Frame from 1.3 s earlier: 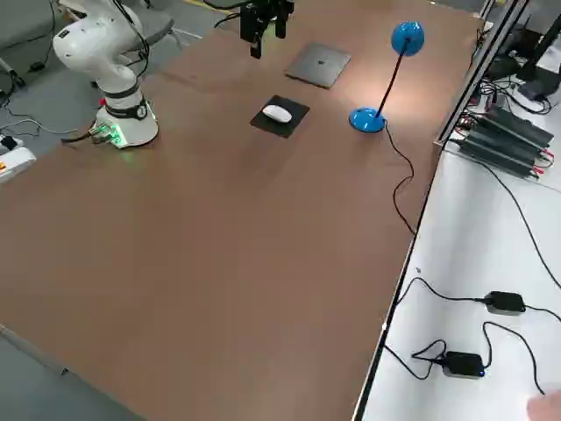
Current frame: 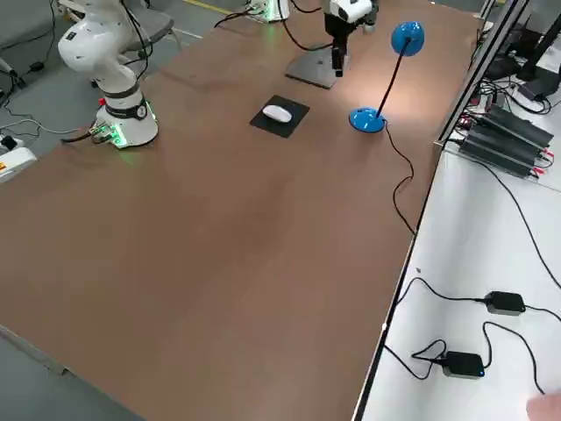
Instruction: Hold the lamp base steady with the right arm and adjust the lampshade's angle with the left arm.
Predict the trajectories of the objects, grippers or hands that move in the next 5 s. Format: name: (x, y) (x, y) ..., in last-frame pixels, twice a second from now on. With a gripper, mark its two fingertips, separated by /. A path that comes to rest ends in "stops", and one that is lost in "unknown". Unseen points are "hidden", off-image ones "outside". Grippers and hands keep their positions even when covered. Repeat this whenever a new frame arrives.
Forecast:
left gripper: (339, 76)/(344, 56) (352, 89)/(357, 70) (366, 102)/(370, 85) (379, 115)/(383, 99) (379, 115)/(382, 102) (379, 115)/(382, 106) stops
right gripper: outside outside outside outside outside outside outside (404, 7)/(433, 10) (405, 15)/(434, 17) (404, 22)/(432, 26) (401, 28)/(429, 33)

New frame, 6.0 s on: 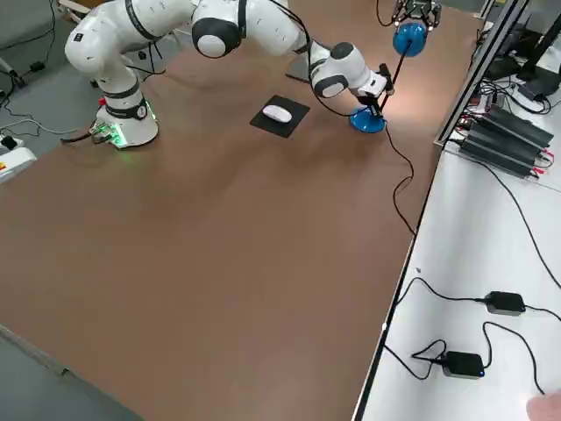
right gripper: (396, 32)/(426, 36) (396, 33)/(426, 37) (398, 35)/(426, 37) (402, 36)/(424, 37) (403, 36)/(424, 37) (403, 36)/(424, 36) (404, 36)/(423, 36) (404, 37)/(423, 35) (404, 37)/(422, 33) (401, 37)/(419, 31) (395, 37)/(413, 31)

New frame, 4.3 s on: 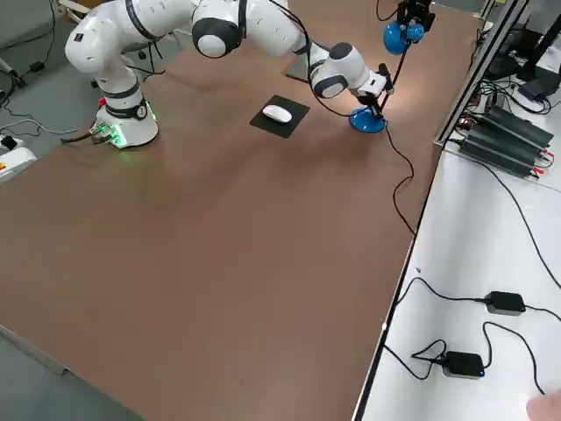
right gripper: (403, 37)/(422, 32) (397, 37)/(415, 31) (391, 38)/(409, 30) (386, 38)/(405, 30) (383, 39)/(401, 30) (381, 30)/(400, 26) (379, 20)/(399, 22) (378, 13)/(398, 18) outside outside outside

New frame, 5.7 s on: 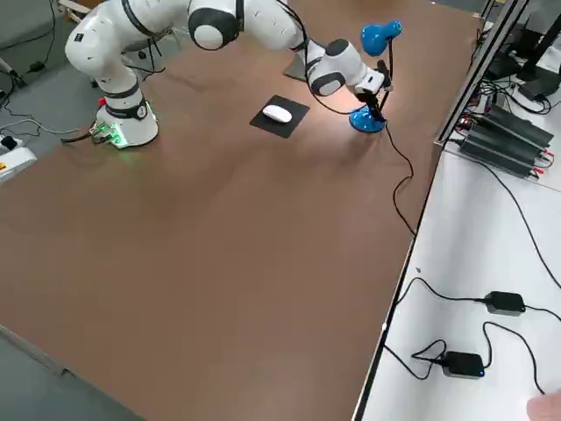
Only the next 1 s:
left gripper: (380, 121)/(384, 103) (356, 106)/(360, 87) (331, 91)/(336, 70)

